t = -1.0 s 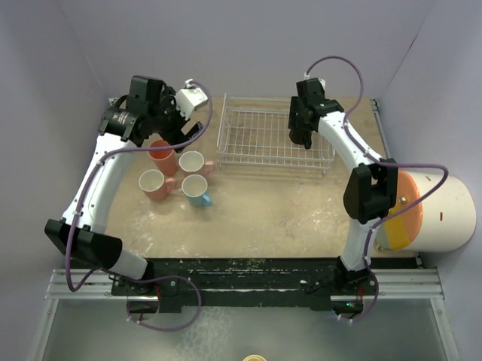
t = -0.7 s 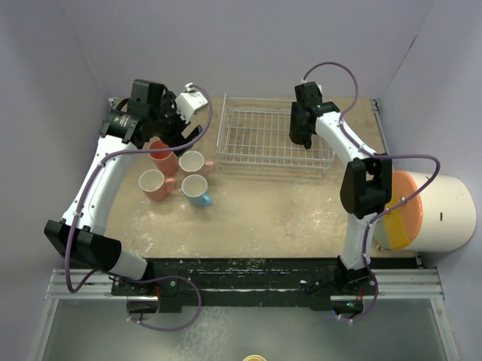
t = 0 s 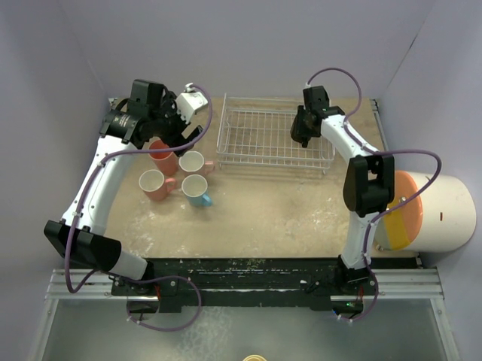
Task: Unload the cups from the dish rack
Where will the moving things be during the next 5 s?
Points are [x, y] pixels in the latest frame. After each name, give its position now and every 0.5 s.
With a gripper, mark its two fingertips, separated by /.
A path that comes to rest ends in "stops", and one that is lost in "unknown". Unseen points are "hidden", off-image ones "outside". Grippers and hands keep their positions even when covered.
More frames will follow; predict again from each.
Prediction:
black mug with white interior: [299, 132] [299, 131] [285, 126] [253, 126] [219, 153] [210, 158] [209, 159] [225, 165] [219, 192] [229, 208] [232, 208]
robot's left gripper: [175, 123]/[193, 145] [175, 124]/[193, 146] [181, 125]/[197, 151] [195, 131]/[200, 164] [196, 135]/[194, 165] [196, 138]/[193, 164] [194, 149]/[194, 150] [212, 152]/[212, 153] [222, 176]/[222, 177] [232, 197]/[231, 197] [233, 197]/[232, 199]
robot's right gripper: [299, 134]/[308, 135] [302, 136]/[306, 136] [289, 134]/[291, 134] [256, 139]/[258, 140] [224, 166]/[225, 168] [216, 172]/[216, 173] [210, 178]/[210, 179] [228, 173]/[235, 177] [285, 147]/[302, 152] [296, 147]/[316, 153] [298, 148]/[318, 154]

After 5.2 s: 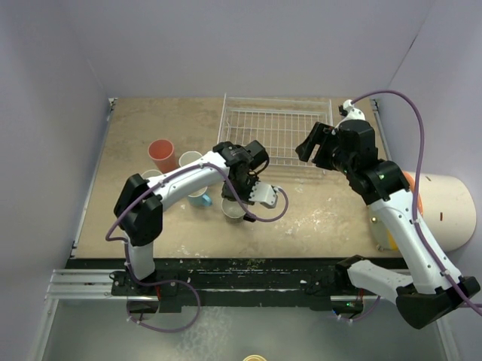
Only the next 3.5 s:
light blue mug: [197, 190] [197, 190] [196, 190] [194, 194] [194, 203] [195, 207] [196, 204] [194, 202]
robot's left gripper: [234, 194]/[232, 201] [241, 168]/[235, 194] [170, 144]/[193, 165] [163, 180]/[187, 192] [158, 184]/[183, 193] [160, 189]/[185, 201] [155, 192]/[181, 202] [145, 192]/[173, 196]
robot's right gripper: [298, 148]/[319, 154] [298, 146]/[323, 152] [326, 138]/[356, 148] [327, 144]/[358, 152] [331, 153]/[360, 162] [335, 152]/[363, 163] [332, 155]/[359, 167] [334, 155]/[361, 167]

